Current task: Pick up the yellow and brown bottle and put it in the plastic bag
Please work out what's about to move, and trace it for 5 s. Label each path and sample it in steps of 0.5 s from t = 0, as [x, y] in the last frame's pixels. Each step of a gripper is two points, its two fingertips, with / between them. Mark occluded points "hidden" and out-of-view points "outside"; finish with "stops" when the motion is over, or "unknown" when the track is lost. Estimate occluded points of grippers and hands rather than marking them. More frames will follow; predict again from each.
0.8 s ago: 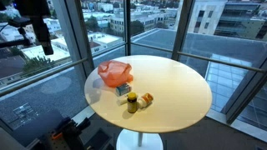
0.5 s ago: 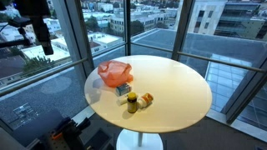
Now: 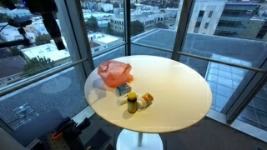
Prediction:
brown bottle with yellow cap: [132, 103] [132, 103] [132, 103] [132, 103] [132, 103] [132, 103] [132, 103] [132, 103] [132, 104] [129, 98] [119, 86]
gripper: [61, 50]/[61, 49] [85, 52]/[83, 49] [105, 68]/[102, 61] [110, 74]/[107, 66] [115, 75]/[111, 67] [122, 83]/[118, 74] [129, 94]/[125, 83] [133, 101]/[129, 90] [133, 103]/[131, 95] [131, 98]/[129, 92] [119, 83]/[117, 79]

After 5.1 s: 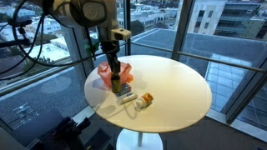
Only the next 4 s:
brown bottle with yellow cap: [116, 82] [114, 69] [117, 63] [118, 63] [117, 69] [118, 73] stops
gripper: [117, 79]/[114, 75] [115, 64]/[112, 61] [119, 59]/[116, 56] [120, 59]/[117, 57] [118, 66]/[115, 64] [119, 69]/[117, 67] [120, 72]/[118, 70] [121, 73]/[118, 69] [121, 71]/[116, 66]

